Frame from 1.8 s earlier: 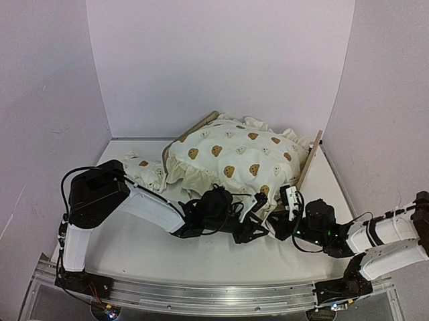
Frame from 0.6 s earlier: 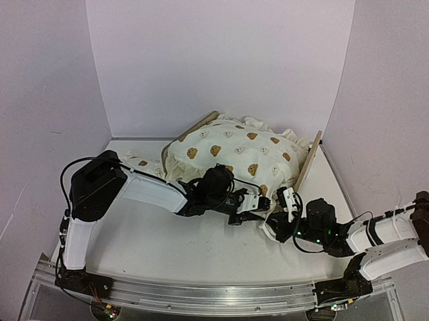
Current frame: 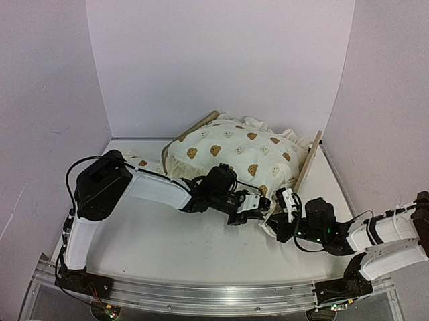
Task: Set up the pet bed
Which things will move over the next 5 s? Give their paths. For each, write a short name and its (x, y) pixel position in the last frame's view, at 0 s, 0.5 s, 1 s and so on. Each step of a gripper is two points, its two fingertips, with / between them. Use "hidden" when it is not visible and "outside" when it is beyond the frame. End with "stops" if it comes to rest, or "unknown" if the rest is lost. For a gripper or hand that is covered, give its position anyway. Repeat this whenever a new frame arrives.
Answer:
robot's left gripper: (263, 219)/(263, 219) (261, 214)/(261, 214) (263, 210)/(263, 211) (263, 208)/(263, 209) (266, 196)/(267, 196) (247, 210)/(247, 210) (253, 205)/(262, 219) (265, 204)/(268, 215) (275, 193)/(278, 200) (278, 200)/(279, 203) (271, 194)/(271, 194)
robot's right gripper: (265, 219)/(265, 219) (267, 215)/(280, 212) (267, 227)/(282, 223) (266, 226)/(267, 225) (272, 226)/(273, 226) (278, 223)/(279, 223) (279, 230)/(279, 229) (279, 226)/(279, 226) (279, 227)/(279, 226) (279, 226)/(279, 226) (283, 227)/(283, 227)

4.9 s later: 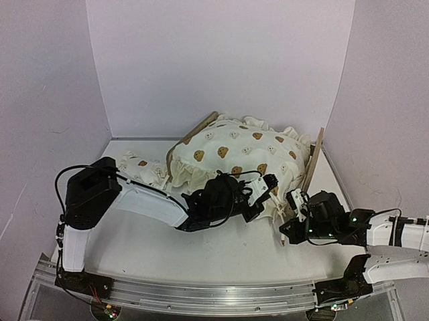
robot's left gripper: (270, 195)/(271, 196) (246, 219)/(247, 219) (253, 208)/(254, 208) (275, 189)/(275, 189) (281, 171)/(281, 172) (283, 170)/(283, 171) (277, 204)/(277, 205) (269, 246)/(271, 251) (255, 235)/(261, 252) (270, 214)/(277, 228) (272, 214)/(275, 218)
robot's right gripper: (281, 228)/(282, 228) (289, 219)/(290, 219) (287, 222)/(288, 222) (277, 237)/(277, 236) (282, 226)/(283, 226) (281, 227)/(281, 227) (282, 224)/(294, 223) (285, 221)/(303, 217) (286, 190)/(313, 185) (300, 142)/(327, 142) (305, 153)/(326, 153)

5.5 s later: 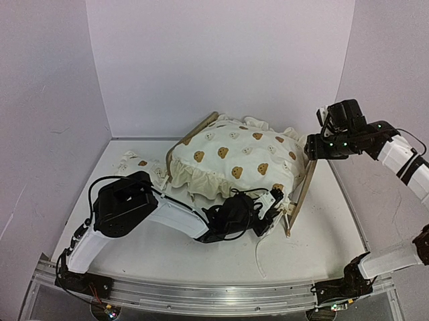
wooden pet bed frame: (242, 169) (242, 169) (242, 169) (242, 169) (243, 169) (255, 177) (255, 190) (256, 186) (259, 184) (266, 182) (267, 179)
large bear-print ruffled cushion: (241, 164) (241, 164) (241, 164) (241, 164) (242, 165) (251, 180) (262, 189) (265, 184) (270, 183) (271, 181) (261, 178)
robot's left gripper: (277, 212)/(278, 214) (283, 213)/(283, 214) (290, 220)/(291, 222) (263, 222)/(270, 243) (174, 131)/(193, 134) (153, 137)/(171, 134) (162, 148)/(176, 145) (181, 156)/(193, 154) (188, 181)/(197, 180) (218, 215)/(228, 219) (184, 159)/(201, 161)
robot's right gripper: (306, 150)/(326, 150) (307, 149)/(327, 149) (307, 150)/(327, 150) (310, 151)/(335, 151) (309, 157)/(321, 158) (322, 151)/(325, 150) (306, 127)/(314, 123) (311, 118)/(335, 117) (328, 139)/(348, 146) (290, 120)/(307, 120) (296, 119)/(321, 115)

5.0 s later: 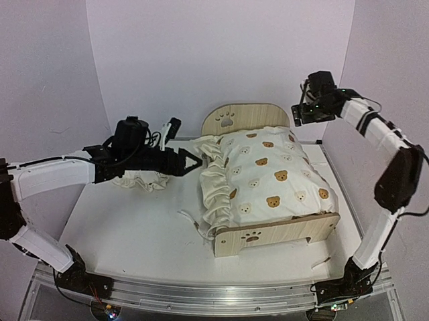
wooden pet bed frame: (267, 179) (267, 179) (264, 180) (258, 180) (255, 177) (251, 174) (249, 171) stops
large bear-print ruffled cushion: (261, 178) (261, 178) (259, 177) (253, 176) (254, 175) (255, 174) (256, 172) (257, 171) stops
robot's left gripper: (187, 163)/(203, 165) (204, 185)/(213, 182) (208, 186)/(210, 185) (208, 200)/(216, 199) (177, 167)/(189, 167) (164, 199)/(177, 199) (152, 200)/(167, 197) (153, 201)/(168, 197) (166, 202)/(179, 202) (182, 194)/(191, 196) (192, 193)/(198, 194)
robot's right gripper: (294, 119)/(319, 115) (281, 199)/(307, 195) (296, 217)/(315, 230) (316, 212)/(318, 214) (320, 177)/(323, 178) (310, 161)/(330, 160) (206, 176)/(224, 150) (190, 204)/(198, 181) (195, 179)/(195, 178) (206, 169)/(207, 169) (206, 170)/(206, 169)

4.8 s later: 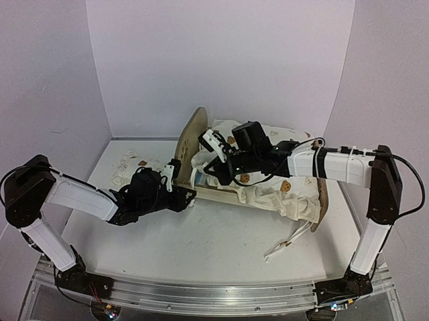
robot's left gripper: (187, 191)/(195, 193) (195, 193)/(195, 193) (192, 176)/(192, 176) (189, 150)/(189, 150) (183, 135)/(184, 135) (187, 127)/(187, 128) (188, 140)/(189, 140) (187, 152)/(188, 153) (178, 158)/(190, 168) (166, 198)/(177, 200) (181, 172)/(186, 172)
robot's right gripper: (206, 171)/(206, 170) (207, 168)/(207, 168) (218, 171)/(218, 170) (217, 165)/(217, 165) (216, 164)/(217, 164) (215, 162)/(216, 162) (216, 163)/(216, 163) (216, 164)/(216, 164) (215, 164)/(215, 164) (215, 165)/(216, 165) (218, 167)/(218, 167)

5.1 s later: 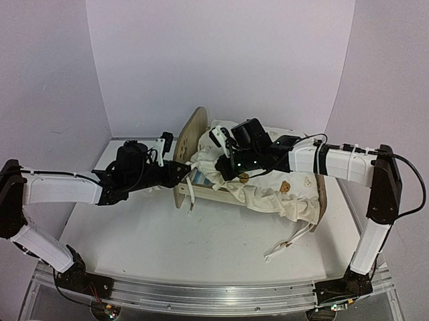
robot's left gripper: (186, 168)/(190, 169) (193, 157)/(194, 157) (185, 169)/(190, 172) (168, 181)/(181, 183) (166, 193)/(178, 194) (170, 188)/(177, 189) (171, 187)/(176, 188) (171, 187)/(175, 187) (171, 186)/(174, 187) (171, 187)/(174, 187) (168, 181)/(177, 182)
robot's right gripper: (218, 167)/(218, 167) (218, 167)/(218, 167) (215, 164)/(215, 164) (212, 160)/(212, 160) (211, 172)/(220, 165) (192, 195)/(196, 186) (189, 222)/(192, 214) (202, 208)/(208, 195) (200, 197)/(206, 184) (200, 189)/(206, 177) (200, 191)/(202, 188)

